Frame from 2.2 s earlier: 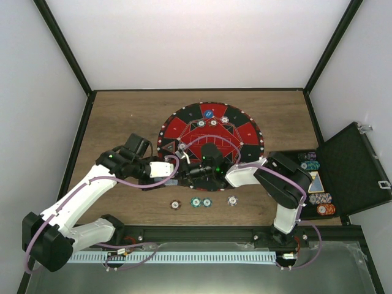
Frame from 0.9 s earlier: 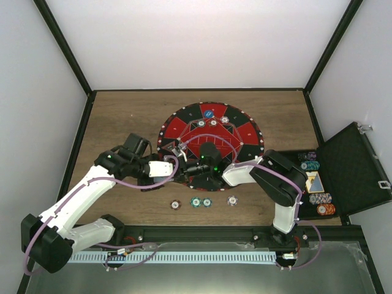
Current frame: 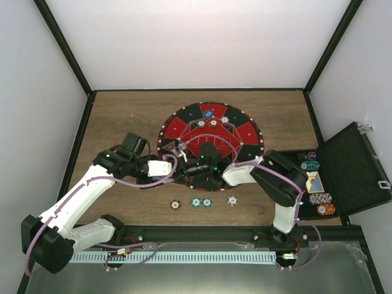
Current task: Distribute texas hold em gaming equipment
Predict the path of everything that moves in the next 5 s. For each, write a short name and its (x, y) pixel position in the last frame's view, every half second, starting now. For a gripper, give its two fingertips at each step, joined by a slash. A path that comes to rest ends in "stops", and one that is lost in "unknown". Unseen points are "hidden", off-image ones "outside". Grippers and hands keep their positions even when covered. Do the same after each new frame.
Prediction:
blue-backed playing card: (163, 177) (163, 178) (168, 181) (168, 187) (170, 195) stops
robot's left gripper: (162, 168)/(162, 184) (160, 169)/(160, 185) (155, 171)/(156, 187) (154, 169)/(155, 185) stops
robot's right gripper: (160, 176)/(161, 179) (159, 174)/(162, 178) (164, 177)/(168, 182) (175, 184)/(177, 186) (161, 193)/(169, 196) (169, 185)/(178, 187) (161, 177)/(170, 181) (150, 175)/(158, 180) (148, 175)/(154, 179) (157, 173)/(163, 177) (164, 175)/(167, 177)

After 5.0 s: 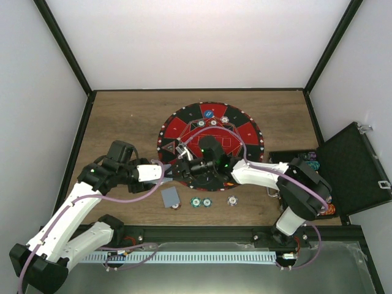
blue-backed playing card: (163, 174) (167, 169) (179, 146) (170, 135) (170, 138) stops
robot's right gripper: (164, 175)/(167, 177) (169, 172)/(169, 172) (186, 146)/(186, 146) (171, 134)/(171, 134) (172, 137)/(175, 139) (177, 131)/(187, 133) (176, 157)/(186, 161) (163, 167)/(170, 172) (155, 172)/(161, 176) (146, 178)/(152, 181) (154, 175)/(159, 178)

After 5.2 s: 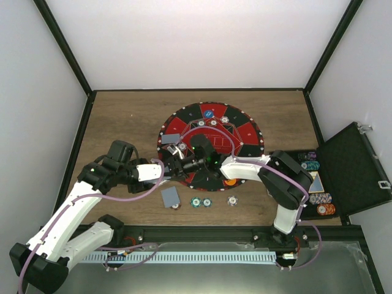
blue-backed playing card: (159, 175) (162, 173) (166, 170) (192, 133) (208, 101) (207, 113) stops
robot's right gripper: (157, 174)/(161, 177) (161, 172)/(165, 175) (171, 170)/(171, 170) (199, 136)/(199, 136) (211, 101)/(211, 101) (212, 114)/(214, 115) (219, 98)/(226, 103) (186, 143)/(195, 147) (173, 166)/(180, 170) (163, 169)/(169, 173) (150, 174)/(156, 177)

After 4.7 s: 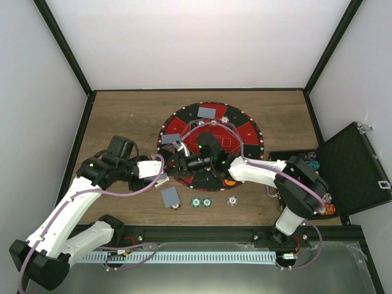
blue-backed playing card: (156, 174) (157, 174) (164, 174) (171, 173) (179, 171) (197, 169) (216, 166) (218, 170) (216, 174) stops
robot's right gripper: (159, 171)/(164, 174) (148, 175)/(153, 178) (154, 174)/(158, 177) (164, 172)/(166, 175) (172, 171)/(172, 171) (193, 167)/(193, 167) (215, 163)/(215, 163) (223, 169)/(224, 170) (230, 171)/(232, 172) (189, 160)/(197, 164) (164, 168)/(171, 172)

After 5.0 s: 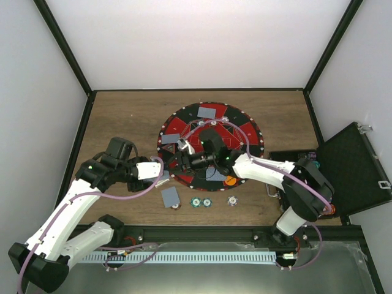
blue-backed playing card: (158, 172) (159, 172) (168, 169) (178, 166) (187, 162) (179, 151) (170, 140) (166, 143) stops
robot's right gripper: (163, 169)/(170, 172) (151, 174)/(158, 178) (157, 173)/(163, 176) (166, 171)/(168, 172) (183, 160)/(183, 160) (173, 140)/(173, 140) (167, 137)/(169, 138) (171, 138)/(176, 139) (178, 142)/(186, 145) (169, 162)/(176, 164) (161, 170)/(168, 172)

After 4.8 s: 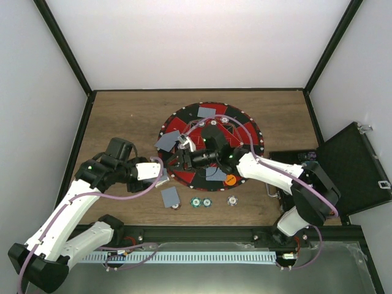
blue-backed playing card: (157, 173) (157, 173) (158, 173) (166, 172) (174, 170) (186, 160) (200, 131) (206, 112) stops
robot's right gripper: (164, 166)/(170, 168) (158, 175)/(165, 177) (148, 175)/(154, 178) (156, 173)/(161, 175) (165, 170)/(167, 171) (179, 165)/(179, 165) (203, 117)/(203, 117) (206, 110)/(206, 110) (209, 108)/(215, 112) (215, 99)/(223, 104) (183, 154)/(194, 158)

